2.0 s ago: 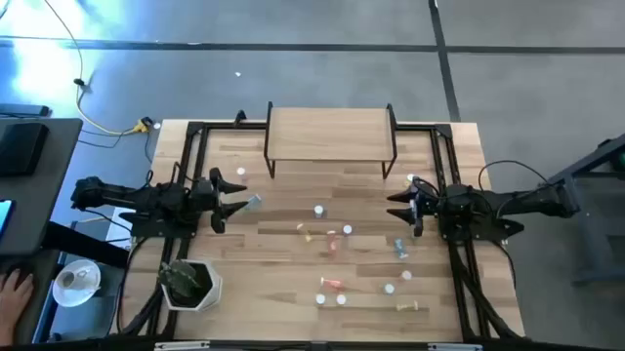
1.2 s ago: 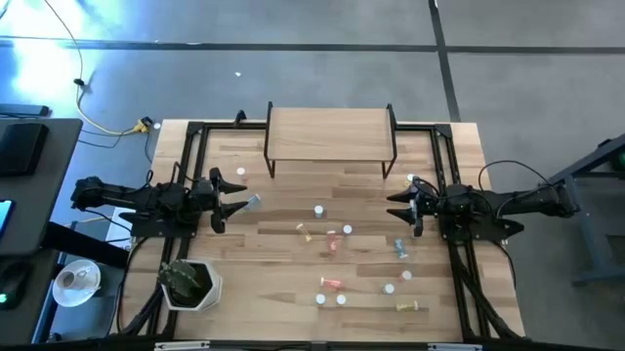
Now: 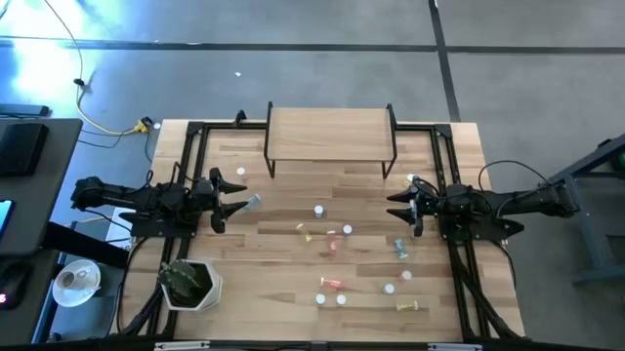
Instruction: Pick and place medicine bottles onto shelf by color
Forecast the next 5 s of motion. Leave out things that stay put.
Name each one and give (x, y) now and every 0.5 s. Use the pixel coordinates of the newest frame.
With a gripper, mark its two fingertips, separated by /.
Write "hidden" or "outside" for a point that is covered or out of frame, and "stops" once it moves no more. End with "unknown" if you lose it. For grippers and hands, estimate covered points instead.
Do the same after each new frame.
robot's left gripper: (248, 190)/(249, 203) (248, 190)/(249, 203) (248, 190)/(249, 203) (248, 189)/(249, 203) (248, 193)/(249, 206) (249, 197)/(248, 210) (245, 182)/(248, 195) (235, 163)/(241, 177) (228, 150)/(237, 164) (234, 158)/(242, 171) (235, 160)/(246, 168)

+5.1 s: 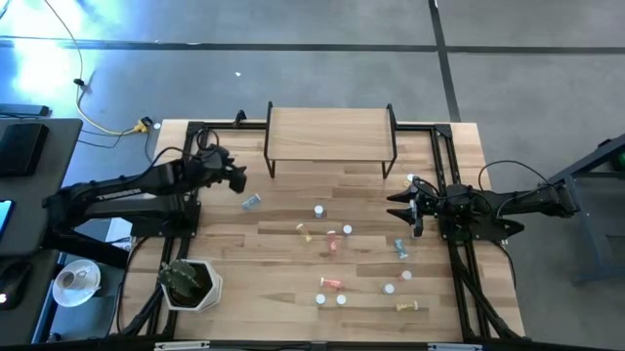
red bottle with white cap: (242, 175) hidden hidden hidden hidden hidden hidden hidden hidden (251, 98) (273, 83)
robot's left gripper: (235, 161)/(245, 167) (234, 162)/(246, 166) (235, 164)/(247, 168) (235, 168)/(247, 173) (235, 169)/(247, 174) (237, 170)/(245, 173) (238, 171)/(244, 173) (242, 162)/(248, 165) (243, 130)/(250, 132) (250, 89)/(257, 93) (274, 78)/(280, 84)

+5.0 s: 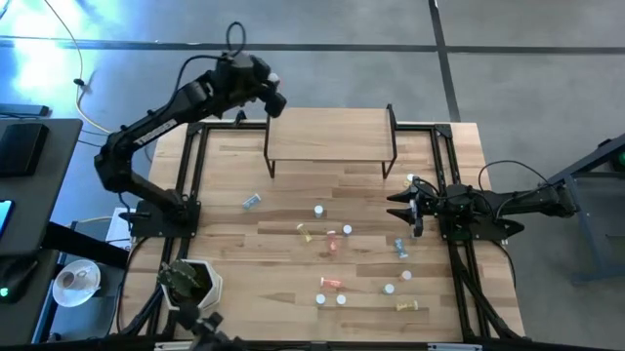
robot's left gripper: (274, 78)/(280, 84) (283, 105)/(288, 111) (285, 112)/(289, 117) (283, 113)/(287, 118) (281, 112)/(286, 117) (282, 115)/(286, 119) (280, 113)/(285, 118) (280, 112)/(286, 119) (283, 107)/(290, 114) (286, 98)/(292, 106) (297, 132)/(300, 142)

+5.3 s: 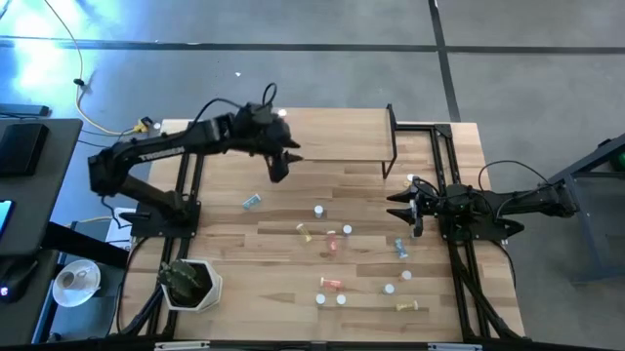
robot's left gripper: (299, 149)/(301, 160) (296, 175)/(296, 185) (292, 177)/(292, 188) (278, 179)/(278, 191) (270, 182)/(270, 193) stops
robot's right gripper: (386, 210)/(386, 199) (386, 210)/(386, 199) (387, 204)/(387, 194) (395, 189)/(395, 178) (382, 190)/(384, 179) (370, 196)/(373, 183) (360, 208)/(361, 194) (355, 226)/(353, 212) (348, 234)/(346, 221) (346, 238)/(344, 225) (345, 237)/(344, 228)

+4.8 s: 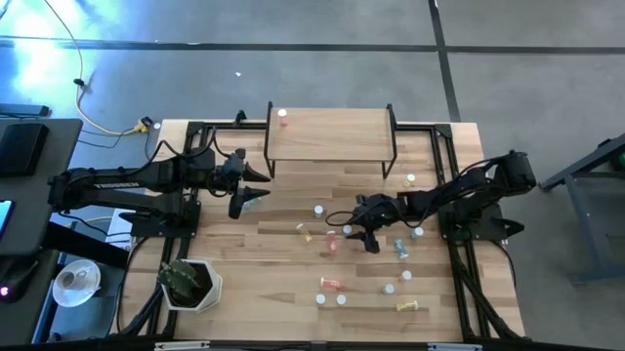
purple bottle with white cap: (347, 232) (346, 232) (345, 231) (337, 215) (327, 184) (318, 146) (312, 120) stops
robot's right gripper: (346, 238)/(344, 228) (345, 236)/(344, 229) (343, 234)/(342, 228) (335, 217)/(335, 211) (321, 189)/(322, 183) (315, 142)/(316, 136) (308, 123)/(310, 117) stops

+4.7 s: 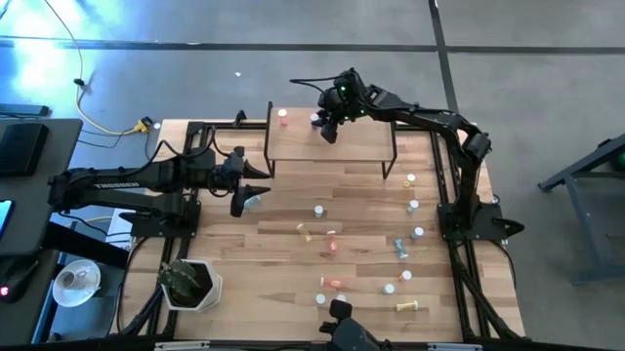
robot's right gripper: (312, 124)/(314, 119) (312, 124)/(314, 116) (311, 123)/(314, 114) (313, 119)/(316, 110) (333, 128)/(335, 119) (324, 143)/(325, 135) (316, 142)/(317, 134) (313, 139)/(314, 131) (312, 135)/(314, 127) stops

